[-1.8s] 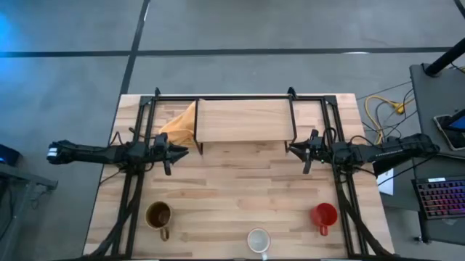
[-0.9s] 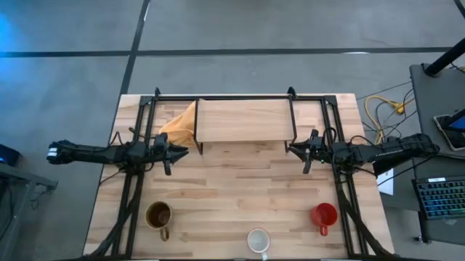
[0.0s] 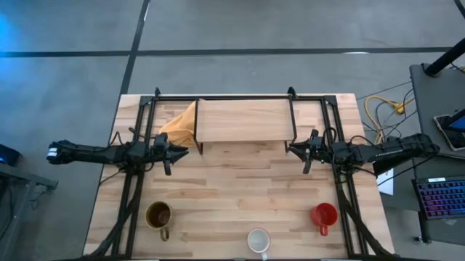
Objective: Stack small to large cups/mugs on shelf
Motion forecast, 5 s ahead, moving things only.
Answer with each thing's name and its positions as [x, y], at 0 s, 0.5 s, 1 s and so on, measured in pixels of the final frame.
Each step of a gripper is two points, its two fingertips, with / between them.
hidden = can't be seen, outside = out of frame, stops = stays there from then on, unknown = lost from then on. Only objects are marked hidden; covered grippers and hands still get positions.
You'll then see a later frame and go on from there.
robot's left gripper: [188, 150]/[189, 152] [183, 138]/[182, 138] [175, 127]/[174, 128] [170, 144]/[170, 146] [156, 169]/[157, 171] [153, 193]/[153, 196] [154, 197]/[155, 200] [154, 195]/[156, 204] [156, 196]/[159, 205] [157, 195]/[159, 204] [157, 199]/[158, 208]

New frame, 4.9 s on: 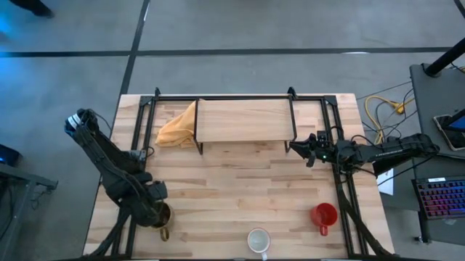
olive green mug: [159, 218] [162, 212] [165, 207] [182, 177] [200, 140] [209, 122] [211, 118] stops
robot's left gripper: [157, 200]/[159, 209] [156, 204]/[157, 207] [160, 201]/[160, 202] [180, 154]/[180, 155] [199, 119]/[199, 120] [207, 104]/[207, 105] stops

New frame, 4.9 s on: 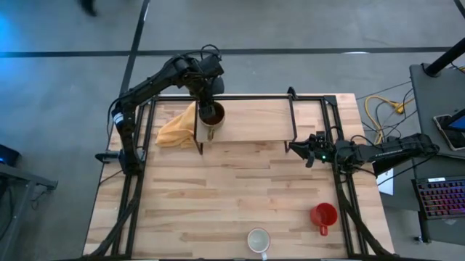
robot's left gripper: [208, 102]/[209, 104] [208, 103]/[209, 105] [206, 99]/[207, 105] [204, 97]/[206, 103] [203, 106]/[202, 113] [197, 128]/[197, 133] [189, 137]/[187, 141] [192, 156]/[189, 159] [188, 152]/[185, 155] [192, 150]/[192, 155] [198, 157]/[196, 162]
robot's right gripper: [288, 145]/[289, 143] [288, 144]/[289, 143] [288, 145]/[289, 144] [288, 145]/[289, 143] [289, 143]/[289, 142] [300, 143]/[298, 141] [308, 131]/[307, 127] [296, 127]/[294, 123] [288, 130]/[287, 126] [282, 130]/[281, 127] [281, 132]/[280, 129]

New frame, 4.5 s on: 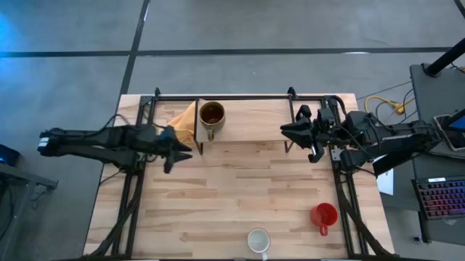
robot's left gripper: [192, 150]/[192, 155] [197, 157]/[195, 162] [201, 149]/[201, 154] [197, 142]/[197, 142] [202, 137]/[202, 137] [206, 135]/[206, 135] [198, 137]/[198, 137] [180, 153]/[180, 153] [180, 179]/[180, 179] [177, 166]/[177, 166] [176, 166]/[176, 166]

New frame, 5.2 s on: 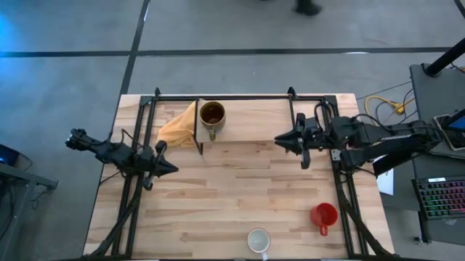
robot's right gripper: [274, 141]/[274, 139] [283, 171]/[282, 169] [286, 180]/[283, 176] [270, 191]/[268, 187] [276, 184]/[273, 181] [252, 189]/[249, 186] [259, 201]/[261, 196] [258, 219]/[259, 212] [257, 226]/[257, 219] [254, 237]/[254, 230] [252, 232]/[251, 225]

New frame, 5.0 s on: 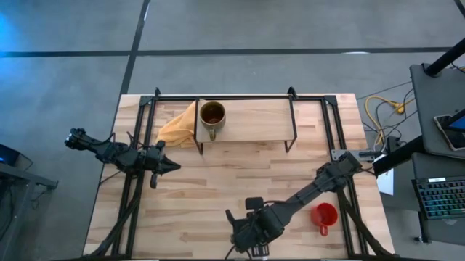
white mug: [259, 242] [259, 242] [259, 241] [259, 233] [259, 226] [257, 209] [255, 175] [253, 141] [250, 123] [251, 119] [251, 119]
robot's right gripper: [252, 232]/[251, 225] [255, 232]/[254, 225] [256, 230]/[255, 224] [256, 227]/[255, 222] [254, 221]/[254, 220] [258, 201]/[258, 200] [252, 166]/[252, 165] [256, 129]/[256, 129] [254, 112]/[254, 112] stops

